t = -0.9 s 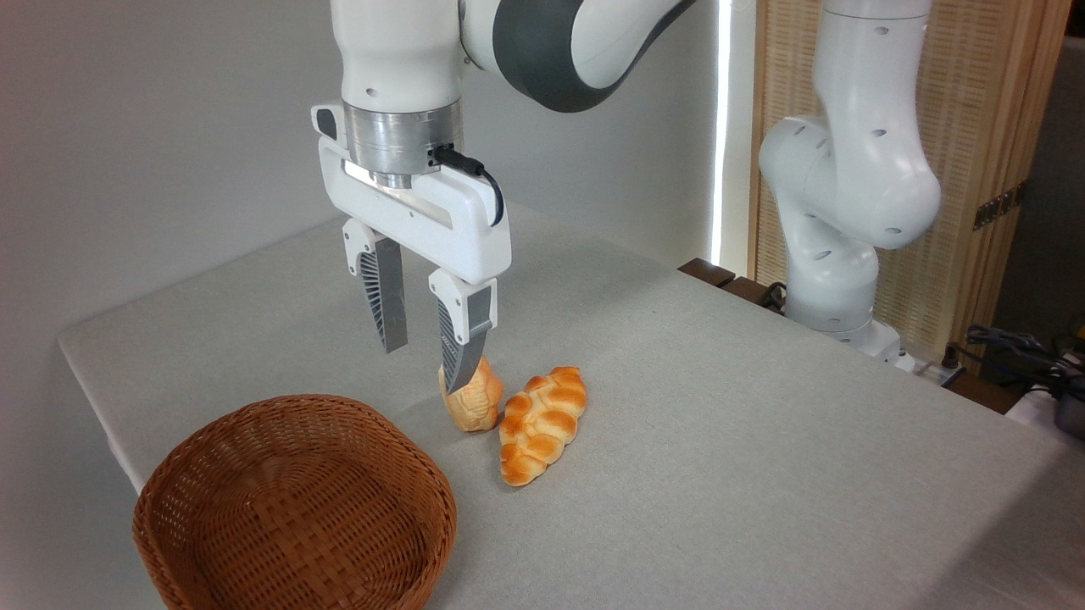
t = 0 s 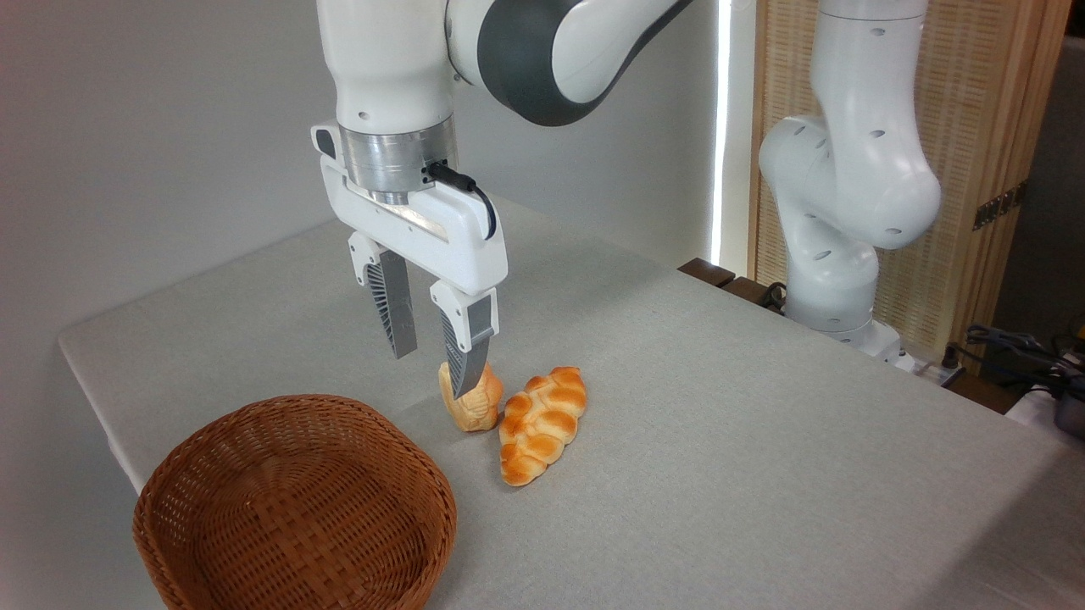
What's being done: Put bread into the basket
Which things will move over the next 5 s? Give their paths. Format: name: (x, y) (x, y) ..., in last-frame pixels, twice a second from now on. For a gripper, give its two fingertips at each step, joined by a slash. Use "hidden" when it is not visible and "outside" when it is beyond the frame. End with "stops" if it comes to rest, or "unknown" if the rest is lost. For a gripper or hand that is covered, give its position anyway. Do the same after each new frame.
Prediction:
robot gripper: (407, 354)/(464, 393) (407, 354)/(464, 393) (407, 354)/(464, 393) (407, 354)/(464, 393) (407, 354)/(464, 393) (411, 350)/(469, 387) (421, 343)/(468, 383) (429, 352)/(470, 391) (437, 363)/(473, 399) (445, 373)/(476, 407) (431, 373)/(455, 399)

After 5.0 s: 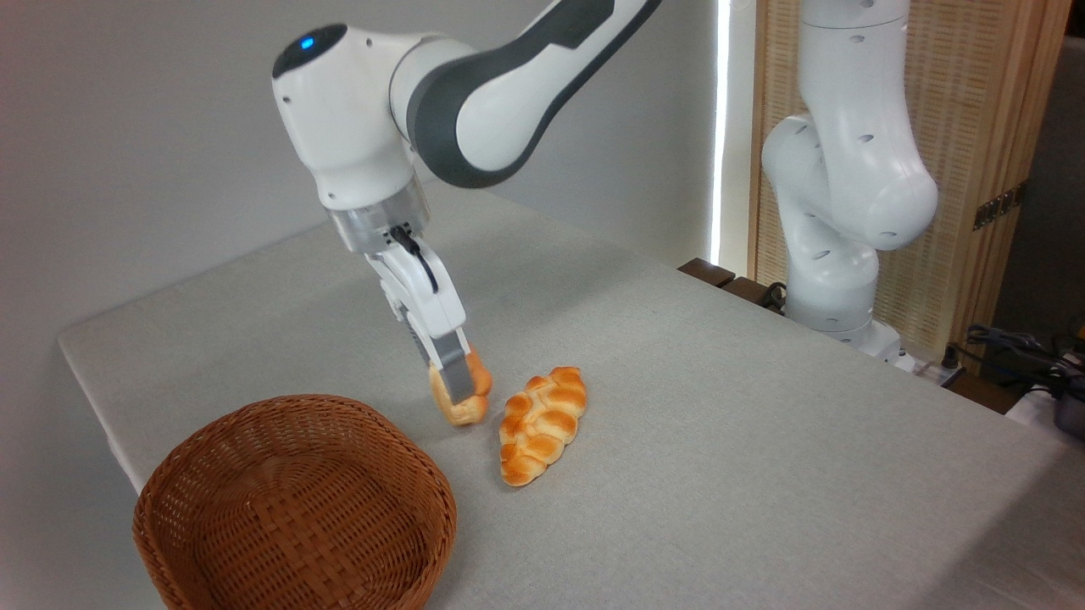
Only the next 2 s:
round bread roll: (459, 386) (363, 378) (336, 405) (304, 464) (285, 500)
robot gripper: (441, 374)/(464, 400) (342, 361)/(371, 390) (317, 374)/(348, 412) (357, 364)/(398, 405) (381, 358)/(429, 402)

